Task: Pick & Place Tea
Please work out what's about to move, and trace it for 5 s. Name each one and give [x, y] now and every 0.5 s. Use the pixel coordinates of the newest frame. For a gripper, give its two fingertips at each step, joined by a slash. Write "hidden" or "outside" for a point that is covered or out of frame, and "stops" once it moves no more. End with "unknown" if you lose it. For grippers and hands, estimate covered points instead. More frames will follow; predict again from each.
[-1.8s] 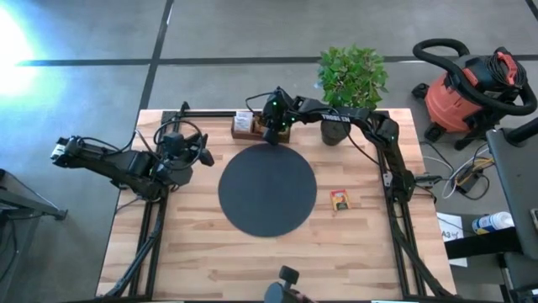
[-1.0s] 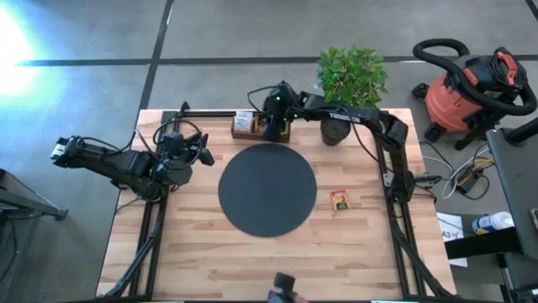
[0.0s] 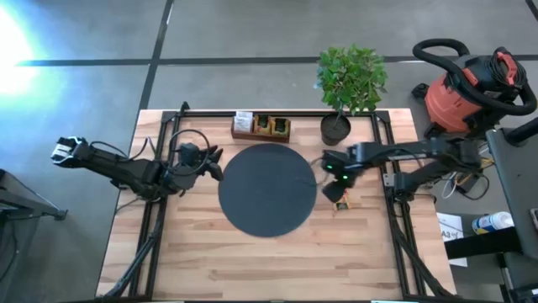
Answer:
yellow and red tea bag: [340, 199] [340, 199] [340, 199] [340, 199] hidden hidden [324, 187] stops
robot's left gripper: [217, 146]/[222, 148] [220, 145]/[225, 148] [221, 143]/[226, 146] [221, 141]/[226, 144] [221, 141]/[226, 144] [224, 141]/[229, 144] [234, 147]/[239, 150] [276, 161]/[279, 166] [310, 175]/[310, 175] [318, 187]/[318, 187] [317, 185]/[317, 185]
robot's right gripper: [332, 193]/[334, 190] [347, 203]/[352, 203] [343, 206]/[351, 206] [344, 203]/[348, 203] [342, 192]/[342, 192] [322, 171]/[322, 171] [325, 185]/[326, 184] [335, 196]/[342, 194] [344, 194]/[348, 193] [336, 191]/[340, 191] [336, 189]/[342, 189]

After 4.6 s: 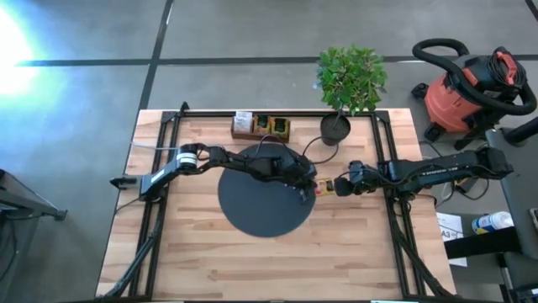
yellow and red tea bag: [324, 187] [326, 187] [326, 187] [325, 188] [321, 182] [300, 159] [273, 138] [263, 129] stops
robot's left gripper: [317, 186]/[317, 186] [317, 186]/[317, 186] [316, 187]/[316, 187] [315, 187]/[315, 188] [314, 183]/[314, 183] [282, 153]/[282, 153] [247, 148]/[247, 148] [235, 147]/[235, 147] stops
robot's right gripper: [336, 190]/[341, 190] [335, 189]/[342, 189] [332, 190]/[338, 191] [328, 190]/[332, 190] [325, 185]/[325, 185] [308, 160]/[308, 160] [280, 141]/[280, 141] [264, 127]/[264, 127] [266, 128]/[266, 128] [264, 128]/[264, 127] [266, 132]/[266, 132]

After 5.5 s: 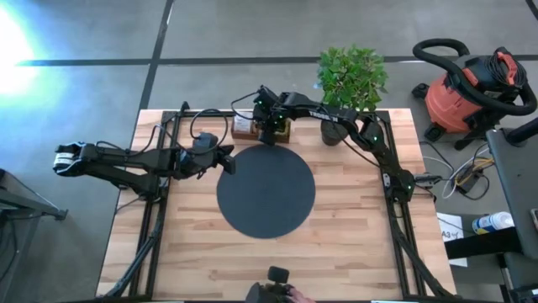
robot's left gripper: [233, 146]/[233, 146] [233, 146]/[233, 146] [233, 146]/[233, 146] [234, 146]/[234, 146] [251, 159]/[251, 159] [253, 162]/[253, 162] [256, 174]/[256, 174] [236, 175]/[236, 175] [224, 179]/[224, 179] [220, 184]/[220, 184] [216, 186]/[216, 186]
robot's right gripper: [264, 128]/[265, 125] [264, 122]/[266, 115] [271, 151]/[272, 145] [310, 155]/[312, 152] [339, 156]/[341, 153] [353, 165]/[354, 161] [353, 176]/[353, 173] [350, 178]/[350, 176] [347, 175]/[346, 173] stops

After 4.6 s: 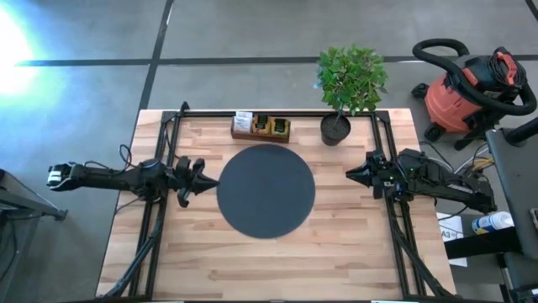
robot's right gripper: [346, 176]/[346, 174] [346, 176]/[346, 174] [346, 176]/[346, 174] [346, 176]/[346, 174] [346, 176]/[346, 174] [346, 176]/[346, 174] [346, 176]/[346, 174] [346, 176]/[346, 174] [345, 179]/[344, 176] [344, 194]/[343, 190] [344, 194]/[343, 190]

